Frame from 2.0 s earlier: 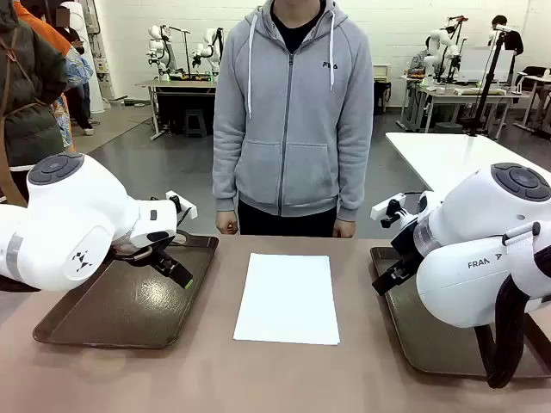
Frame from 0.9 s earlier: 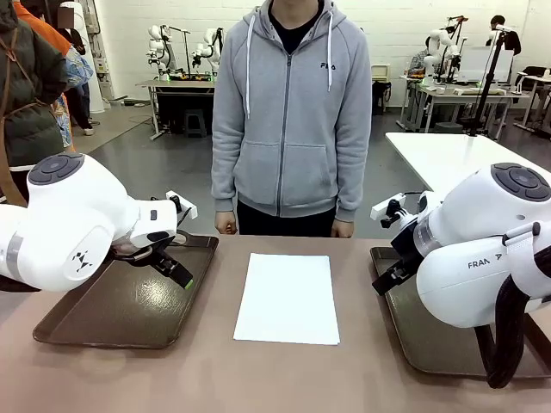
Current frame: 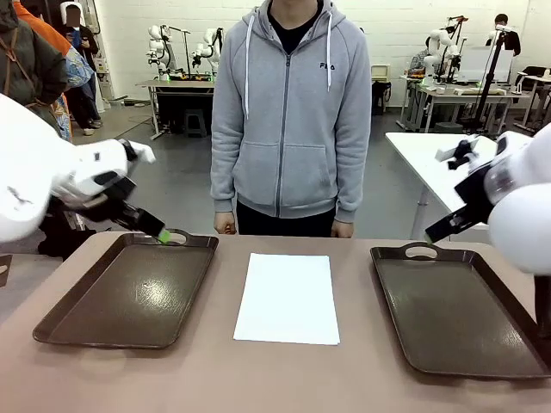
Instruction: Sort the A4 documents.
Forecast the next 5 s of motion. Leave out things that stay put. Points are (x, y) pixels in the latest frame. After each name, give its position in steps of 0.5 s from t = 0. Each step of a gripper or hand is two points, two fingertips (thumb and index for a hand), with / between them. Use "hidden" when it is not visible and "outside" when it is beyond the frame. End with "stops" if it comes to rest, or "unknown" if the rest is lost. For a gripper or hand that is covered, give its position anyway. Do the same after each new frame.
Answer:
white A4 sheet: (288, 297) (288, 297) (288, 297) (288, 297) (288, 297) (287, 297) (286, 288) (290, 251) (294, 213) (296, 212) (295, 207)
hand on the left: (233, 231)/(227, 232) (233, 231)/(227, 232) (233, 231)/(227, 232) (235, 231)/(229, 233) (242, 232)/(234, 237) (258, 250)/(242, 256) (259, 254)/(244, 255) (261, 227)/(248, 228) (262, 200)/(252, 202) (262, 195)/(254, 198) (265, 193)/(257, 198)
hand on the right: (333, 235)/(339, 237) (332, 235)/(338, 237) (332, 235)/(338, 237) (328, 232)/(334, 235) (319, 230)/(324, 234) (322, 240)/(326, 246) (331, 235)/(334, 240) (328, 218)/(335, 222) (325, 200)/(336, 205) (323, 202)/(335, 205) (323, 197)/(336, 200)
robot's left gripper: (167, 239)/(137, 227) (116, 226)/(93, 216) (90, 219)/(68, 213) (77, 225)/(56, 218) stops
robot's right gripper: (463, 222)/(428, 238) (513, 194)/(482, 199) (513, 206)/(483, 210) (507, 214)/(478, 217) stops

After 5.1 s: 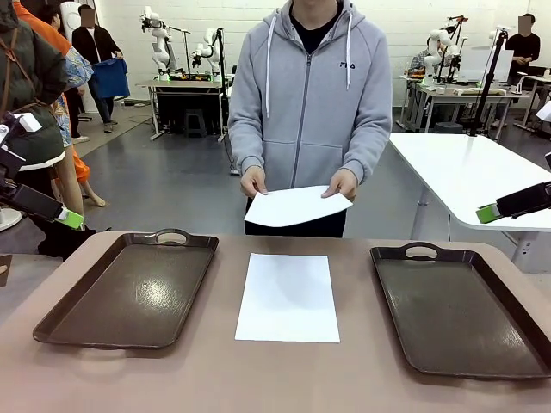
white A4 sheet: (294, 206) (289, 203) (301, 194) (304, 194) (304, 191) (299, 192) (293, 192) (286, 192) (281, 191) stops
hand on the left: (265, 193)/(257, 198) (263, 191)/(254, 195) (216, 210)/(199, 213) (185, 214)/(155, 229) (184, 215)/(154, 231) (178, 215)/(148, 233) (174, 217)/(145, 236) (172, 218)/(143, 236) stops
hand on the right: (323, 196)/(337, 199) (319, 195)/(335, 197) (330, 193)/(341, 200) (333, 192)/(345, 198) (332, 190)/(344, 196) (325, 188)/(339, 193) (319, 186)/(334, 191) (313, 185)/(329, 190) (310, 185)/(326, 189) stops
robot's left gripper: (79, 224)/(58, 217) (79, 224)/(58, 217) (79, 224)/(58, 217) (79, 224)/(58, 217) (79, 224)/(58, 217) (79, 224)/(58, 217) (92, 228)/(71, 224) (175, 221)/(156, 236) (214, 190)/(200, 218) (239, 175)/(230, 207) (254, 174)/(250, 210)

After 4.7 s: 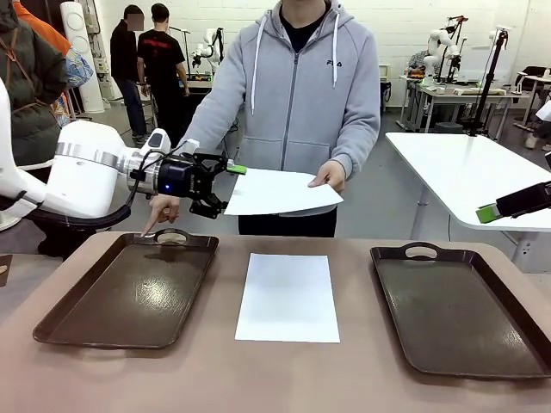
white A4 sheet: (280, 192) (281, 193) (281, 193) (281, 194) (282, 198) (282, 203) (277, 207) (272, 212) (254, 221) (228, 233) (195, 247)
hand on the right: (308, 186)/(325, 189) (308, 187)/(325, 190) (309, 187)/(326, 191) (310, 187)/(326, 191) (313, 185)/(327, 190) (317, 181)/(328, 188) (325, 200)/(334, 206) (334, 220)/(340, 225) (337, 229)/(342, 233) stops
robot's left gripper: (247, 175)/(240, 209) (257, 177)/(253, 213) (260, 188)/(258, 214) (261, 200)/(261, 201) (260, 197)/(259, 197) (260, 195)/(260, 196) (259, 196)/(259, 197) (259, 196)/(259, 197) (259, 196)/(259, 197) (239, 208)/(239, 208) (191, 223)/(191, 223)

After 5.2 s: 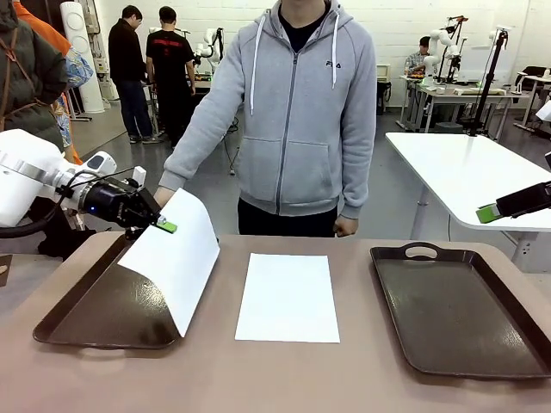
white A4 sheet: (179, 254) (164, 263) (156, 279) (148, 285) (144, 285) (143, 284) (145, 284) (146, 285) stops
hand on the left: (169, 218)/(140, 236) (168, 217)/(140, 235) (167, 216)/(140, 234) (165, 216)/(143, 231) (164, 217)/(145, 229) (164, 218)/(145, 229) (164, 219)/(143, 230) (164, 212)/(144, 220) (183, 190)/(166, 190) (210, 207)/(198, 208) (236, 224)/(229, 227)
robot's left gripper: (178, 232)/(178, 232) (155, 244)/(155, 245) (145, 261)/(145, 261) (137, 268)/(137, 268) (128, 272)/(128, 272) (127, 273)/(127, 273) (133, 272)/(127, 274) (135, 269)/(117, 275) (124, 265)/(93, 272) (127, 255)/(96, 263) (125, 258)/(94, 265)

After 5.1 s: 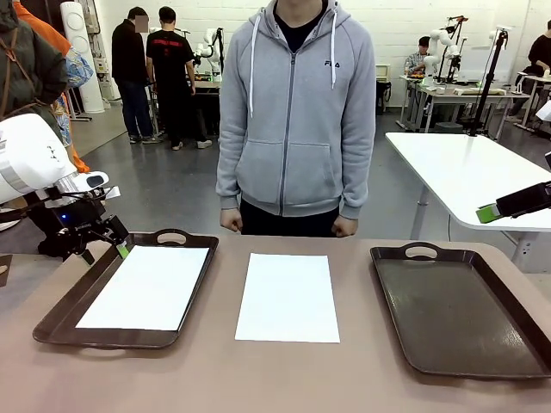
white A4 sheet: (288, 297) (288, 297) (288, 297) (288, 297) (288, 297) (288, 297) (288, 297) (287, 297) (287, 297) (279, 278) (294, 207)
hand on the left: (241, 227)/(235, 231) (239, 227)/(233, 230) (239, 228)/(233, 231) (238, 229)/(232, 231) (238, 229)/(232, 231) (239, 229)/(234, 231) (240, 227)/(234, 230) (246, 234)/(236, 237) (259, 256)/(241, 257) (246, 239)/(235, 240) (251, 188)/(242, 191)
hand on the right: (332, 230)/(338, 234) (332, 230)/(337, 234) (332, 230)/(337, 234) (332, 231)/(337, 235) (332, 231)/(337, 235) (333, 231)/(338, 235) (332, 229)/(337, 234) (326, 229)/(333, 235) (315, 235)/(325, 240) (317, 229)/(325, 234) (319, 193)/(331, 200)
robot's left gripper: (125, 258)/(93, 265) (125, 258)/(93, 265) (129, 238)/(99, 240) (112, 173)/(85, 169) (95, 178)/(77, 173) (79, 160)/(61, 154) (85, 167)/(68, 162) stops

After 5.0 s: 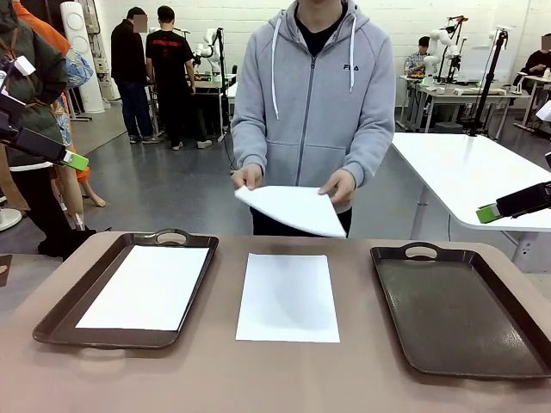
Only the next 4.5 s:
white A4 sheet: (294, 207) (297, 196) (291, 194) (293, 189) (309, 191) (309, 190) (306, 195) (301, 192) (294, 190) (290, 186)
hand on the left: (251, 188)/(242, 191) (256, 184)/(247, 188) (259, 181)/(248, 184) (248, 177)/(234, 179) (202, 179)/(180, 178) (152, 205)/(126, 222) (150, 207)/(122, 224) (147, 205)/(119, 222) stops
hand on the right: (319, 193)/(331, 200) (325, 189)/(338, 192) (328, 185)/(340, 189) (327, 182)/(336, 189) (333, 181)/(346, 185) (336, 184)/(350, 187) (334, 187)/(348, 190) (332, 184)/(346, 188) (327, 182)/(341, 186) (324, 180)/(338, 184)

